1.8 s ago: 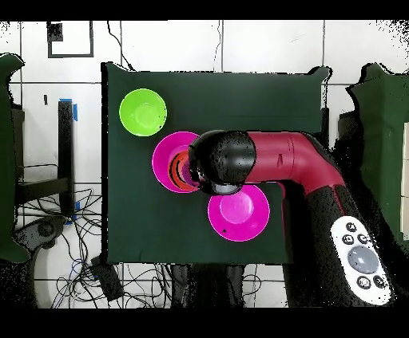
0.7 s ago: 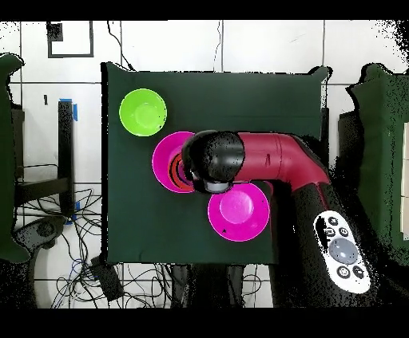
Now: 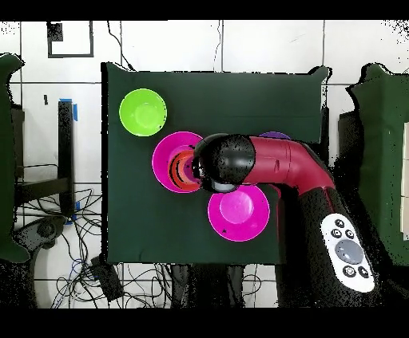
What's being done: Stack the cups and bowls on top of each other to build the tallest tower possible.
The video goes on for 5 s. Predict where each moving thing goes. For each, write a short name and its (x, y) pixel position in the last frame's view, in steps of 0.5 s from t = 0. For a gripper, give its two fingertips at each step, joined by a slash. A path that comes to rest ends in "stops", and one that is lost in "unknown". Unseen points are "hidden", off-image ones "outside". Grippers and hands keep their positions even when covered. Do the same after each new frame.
purple cup: (196, 170) (192, 170) (190, 171) (192, 176) (193, 183) (187, 184) (184, 184) (187, 183) (189, 179) (190, 175) (191, 172)
small red bowl: (189, 170) (189, 170) (189, 170) (189, 171) (192, 175) (192, 177) (193, 181) (190, 187) (191, 185) (193, 183) (193, 181)
gripper: (213, 169)/(213, 169) (208, 169)/(208, 169) (203, 170)/(203, 170) (208, 176)/(208, 176) (208, 183)/(208, 183) (201, 185)/(201, 185) (199, 185)/(199, 185) (201, 186)/(201, 186) (203, 181)/(203, 181) (204, 175)/(204, 175) (206, 172)/(206, 172)

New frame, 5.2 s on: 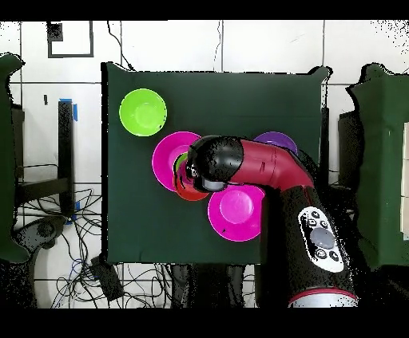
purple cup: (191, 171) (190, 166) (190, 169) (193, 171) (194, 172) (192, 170) (189, 168) (189, 168) (190, 166) (192, 164) (194, 161)
gripper: (206, 172)/(206, 172) (205, 167)/(205, 167) (204, 170)/(204, 170) (198, 175)/(209, 175) (197, 169)/(211, 170) (202, 169)/(207, 169) (204, 169)/(204, 169) (204, 170)/(204, 170) (206, 167)/(206, 167) (207, 163)/(207, 163) (209, 160)/(209, 160)

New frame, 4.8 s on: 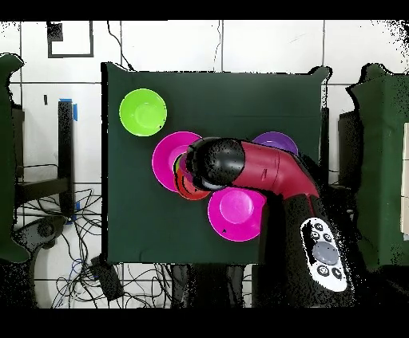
purple cup: (193, 163) (195, 158) (197, 155) (203, 153) hidden (233, 119) (227, 114) (227, 114) (233, 117) (243, 121) (249, 123)
small red bowl: (195, 180) (200, 174) (204, 171) (206, 171) hidden hidden (233, 149) stops
gripper: (208, 162)/(208, 162) (211, 156)/(211, 156) (214, 153)/(214, 153) (212, 153)/(215, 154) (205, 151)/(219, 153) (204, 151)/(218, 153) (204, 144)/(218, 146) (201, 141)/(206, 142) (190, 154)/(190, 154) (191, 158)/(191, 158) (196, 164)/(196, 164)

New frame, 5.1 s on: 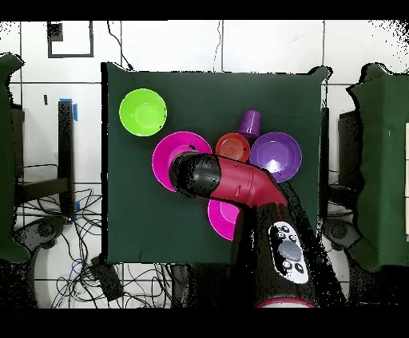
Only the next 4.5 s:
small green bowl: hidden hidden hidden (192, 168) (192, 168) (192, 168) (192, 168) (192, 168) (186, 169) (166, 172)
gripper: (196, 166)/(196, 166) (196, 170)/(196, 170) (201, 163)/(201, 163) (210, 161)/(210, 161) (210, 163)/(210, 163) (207, 162)/(207, 162) (206, 163)/(206, 163) (202, 165)/(202, 165) (181, 171)/(181, 171) (170, 174)/(170, 174)

